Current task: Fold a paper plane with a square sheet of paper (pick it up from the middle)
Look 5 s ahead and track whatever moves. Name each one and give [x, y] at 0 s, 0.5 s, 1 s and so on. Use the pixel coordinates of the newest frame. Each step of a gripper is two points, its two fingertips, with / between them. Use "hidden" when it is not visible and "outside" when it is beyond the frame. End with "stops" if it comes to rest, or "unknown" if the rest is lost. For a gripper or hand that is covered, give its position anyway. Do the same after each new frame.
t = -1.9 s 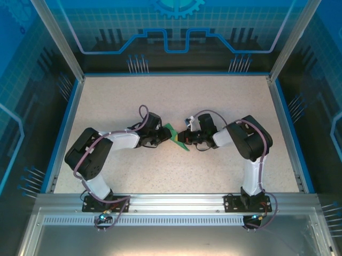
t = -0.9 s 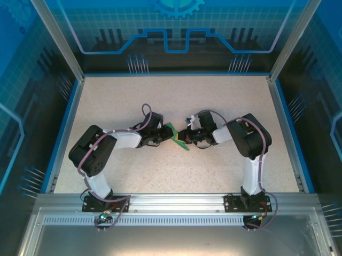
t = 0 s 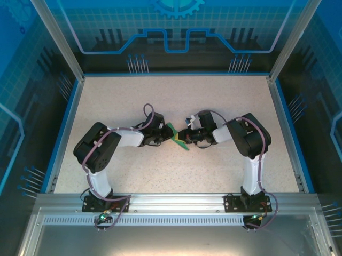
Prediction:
robot's right gripper: [176, 139]/[176, 140] [176, 138]/[177, 139] [179, 140]/[181, 141] [181, 138]/[186, 139] [178, 141]/[185, 140] [174, 142]/[180, 141] [175, 144]/[175, 144] stops

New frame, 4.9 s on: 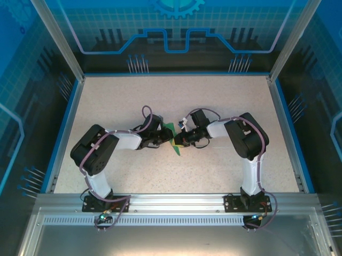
robot's right gripper: [173, 145]/[173, 145] [174, 144]/[175, 145] [174, 146]/[176, 147] [176, 149]/[177, 149] [176, 152]/[179, 152] [177, 150]/[179, 150] stops

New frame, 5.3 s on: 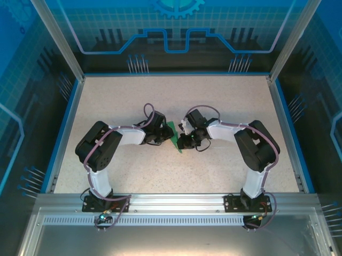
robot's left gripper: [169, 136]/[172, 135] [169, 136]/[172, 135] [169, 136]/[172, 135] [169, 136]/[172, 135] [169, 135]/[173, 134] [174, 139]/[177, 137] [173, 137]/[176, 136] [170, 133]/[174, 132] [166, 127]/[169, 126] [160, 122]/[163, 120] [160, 124]/[163, 122]

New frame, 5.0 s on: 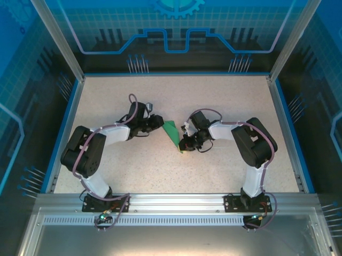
green folded paper plane: [173, 134] [173, 134] [173, 134] [173, 134] [173, 134] [173, 134] [173, 134] [173, 134] [178, 125] [185, 125] [185, 128]
robot's left gripper: [160, 124]/[163, 122] [172, 137]/[175, 136] [172, 136]/[174, 135] [172, 136]/[174, 135] [172, 136]/[174, 135] [170, 132]/[176, 130] [166, 133]/[176, 130] [168, 136]/[173, 135] [172, 128]/[172, 128] [179, 124]/[179, 124] [178, 133]/[179, 132]
robot's right gripper: [180, 151]/[180, 151] [180, 151]/[180, 151] [180, 151]/[180, 151] [182, 154]/[182, 154] [186, 158]/[186, 158] [189, 144]/[196, 144] [191, 135]/[205, 138] [190, 136]/[204, 138] [192, 134]/[206, 137] [197, 125]/[211, 128] [197, 129]/[207, 131]

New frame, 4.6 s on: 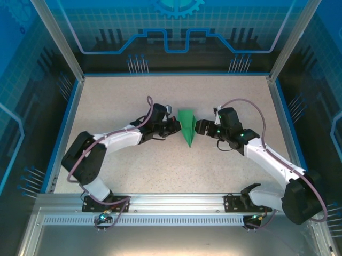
green folded paper plane: [187, 125] [185, 129] [183, 133] [182, 134] [182, 134] [182, 134] [182, 134] [182, 135] [184, 135] [183, 135] [187, 126]
robot's left gripper: [180, 127]/[180, 127] [176, 135]/[176, 135] [175, 136]/[175, 136] [175, 137]/[175, 136] [175, 137]/[175, 137] [175, 137]/[175, 137] [175, 137]/[175, 137] [172, 138]/[175, 136] [156, 131]/[162, 127] [155, 132]/[161, 128] [152, 133]/[159, 129]
robot's right gripper: [198, 126]/[212, 129] [194, 130]/[202, 131] [179, 133]/[186, 133] [180, 138]/[187, 138] [180, 140]/[187, 139] [180, 140]/[189, 139] [181, 140]/[187, 139] [184, 140]/[185, 140] [185, 142]/[188, 141] [184, 142]/[186, 142] [186, 137]/[188, 137]

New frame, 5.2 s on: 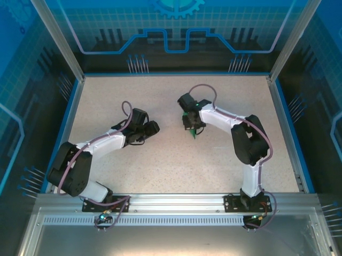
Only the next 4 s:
robot's left gripper: [147, 134]/[156, 129] [143, 136]/[153, 130] [143, 136]/[153, 130] [142, 135]/[152, 130] [122, 123]/[140, 116] [101, 128]/[120, 122] [107, 125]/[125, 123] [109, 121]/[126, 120] [112, 119]/[129, 118]
robot's right gripper: [192, 126]/[193, 126] [192, 122]/[194, 122] [190, 122]/[195, 121] [188, 117]/[197, 116] [207, 100]/[228, 102] [238, 126]/[258, 131] [231, 125]/[250, 126] [224, 121]/[242, 120] [222, 120]/[240, 118]

